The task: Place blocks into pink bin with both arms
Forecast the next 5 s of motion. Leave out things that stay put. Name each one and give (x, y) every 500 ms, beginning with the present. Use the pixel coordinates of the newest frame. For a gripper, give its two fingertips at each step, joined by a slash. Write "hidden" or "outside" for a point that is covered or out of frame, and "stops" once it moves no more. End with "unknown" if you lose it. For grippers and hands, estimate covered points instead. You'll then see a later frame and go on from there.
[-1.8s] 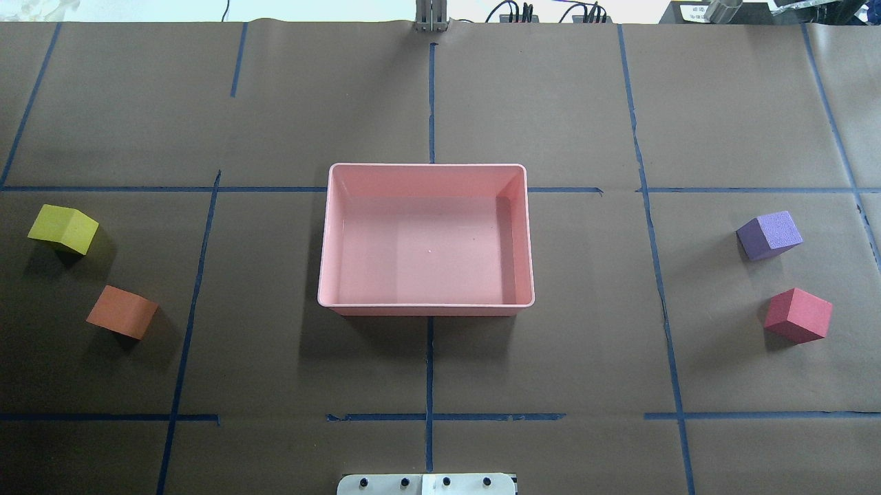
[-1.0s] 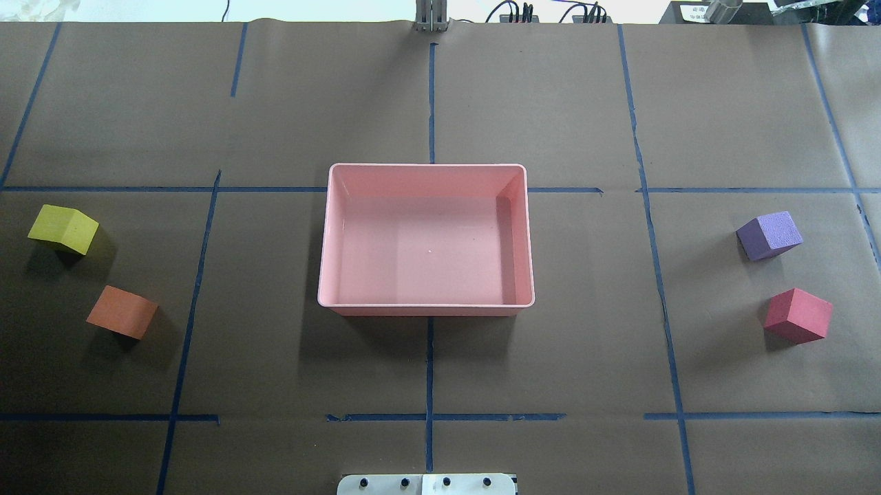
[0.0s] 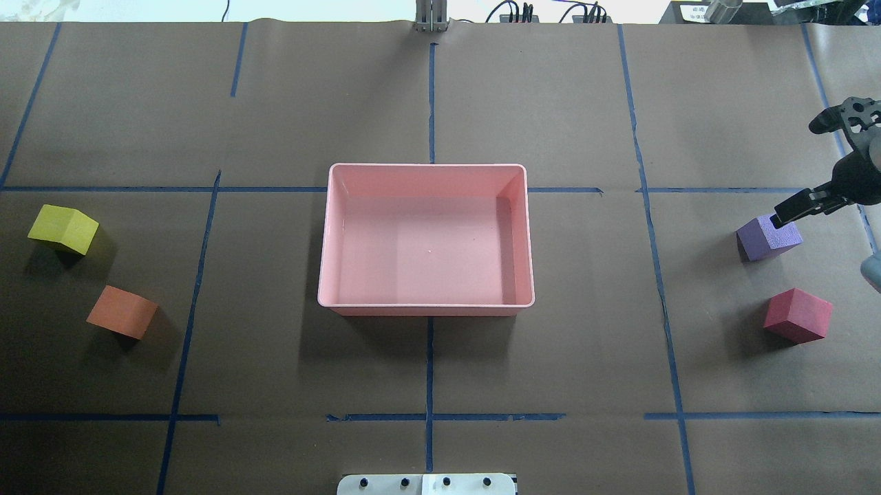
purple block: (769, 235) (769, 235) (770, 237) (763, 229) (699, 214) (605, 214) (506, 251) (472, 268) stops
robot's left gripper: outside outside outside outside outside outside outside outside outside outside/(4, 189) (11, 208)/(58, 217)
robot's right gripper: (776, 224)/(823, 211) (762, 231)/(808, 219) (752, 243)/(794, 230) (746, 236)/(776, 227) (695, 209)/(726, 206) (570, 204)/(605, 209) (470, 230)/(506, 240) (447, 232)/(503, 248) (497, 194)/(557, 203) (624, 163)/(684, 156) (747, 169)/(802, 151)

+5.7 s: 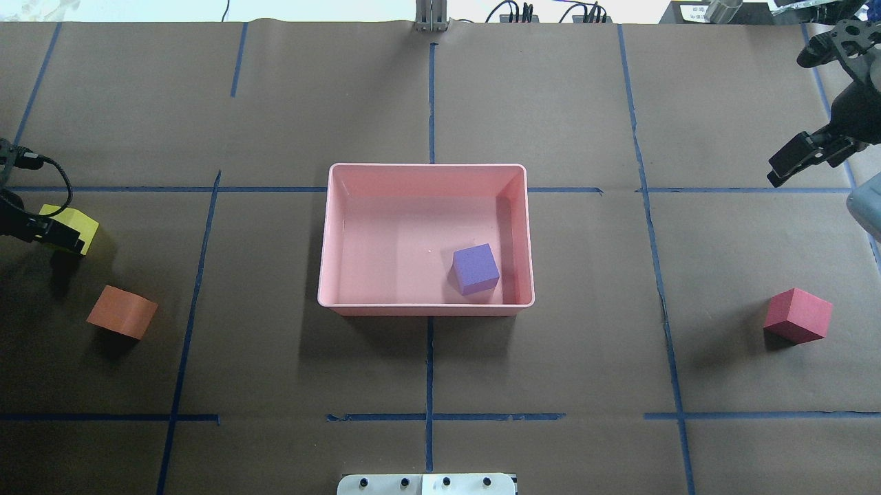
yellow block: (66, 228) (73, 227) (112, 186) (208, 159) (325, 208) (385, 254) (417, 252) stops
red block: (798, 315) (798, 315) (798, 315) (798, 315) (798, 315) (798, 315) (798, 315) (798, 315) (798, 315) (777, 309) (753, 303)
robot's left gripper: (32, 236)/(78, 246) (56, 235)/(86, 240) (96, 201)/(122, 204) (193, 176)/(222, 173) (324, 224)/(357, 219) (342, 247)/(397, 241) (340, 249)/(398, 243) stops
robot's right gripper: (773, 182)/(827, 163) (776, 185)/(830, 167) (784, 193)/(838, 174) (804, 220)/(854, 200) (821, 246)/(866, 222) (802, 268)/(842, 243) (809, 296)/(839, 261) (824, 332)/(844, 289) (807, 337)/(825, 296) (790, 343)/(809, 305) (766, 332)/(784, 309)

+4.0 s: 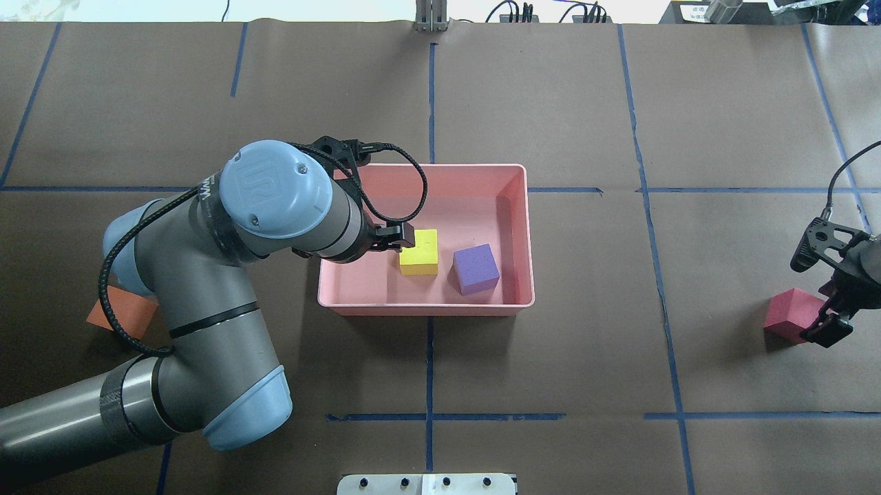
red block: (798, 315) (775, 308) (752, 302) (729, 296) (646, 259) (555, 220) (471, 211) (457, 221) stops
robot's left gripper: (339, 251)/(397, 246) (338, 252)/(396, 247) (336, 252)/(394, 248) (311, 247)/(368, 254) (245, 212)/(298, 230) (154, 186)/(202, 213) (100, 207)/(144, 236) (68, 234)/(114, 259) (68, 272)/(115, 293) (93, 302)/(140, 322) (103, 313)/(148, 332)
robot's right gripper: (806, 337)/(824, 296) (789, 343)/(807, 305) (763, 331)/(782, 308) (712, 305)/(738, 291) (630, 258)/(665, 252) (532, 220)/(571, 221) (460, 207)/(507, 212) (452, 205)/(508, 211) (470, 214)/(526, 220) (476, 217)/(532, 223) (478, 218)/(534, 224)

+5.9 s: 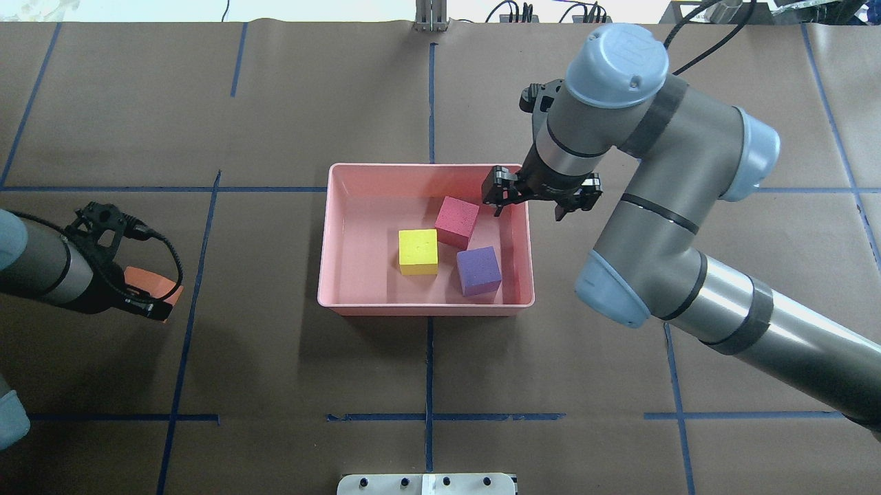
orange block: (149, 292) (218, 258) (305, 226) (345, 256) (359, 267) stops
robot's left gripper: (138, 301)/(166, 312) (193, 260)/(227, 271) (290, 237)/(327, 242) (322, 224)/(384, 230) (232, 195)/(292, 211) (60, 134)/(116, 161) outside outside outside stops
robot's right gripper: (496, 211)/(552, 215) (564, 205)/(619, 201) (653, 203)/(705, 190) (748, 211)/(796, 191) (854, 227)/outside outside outside outside stops

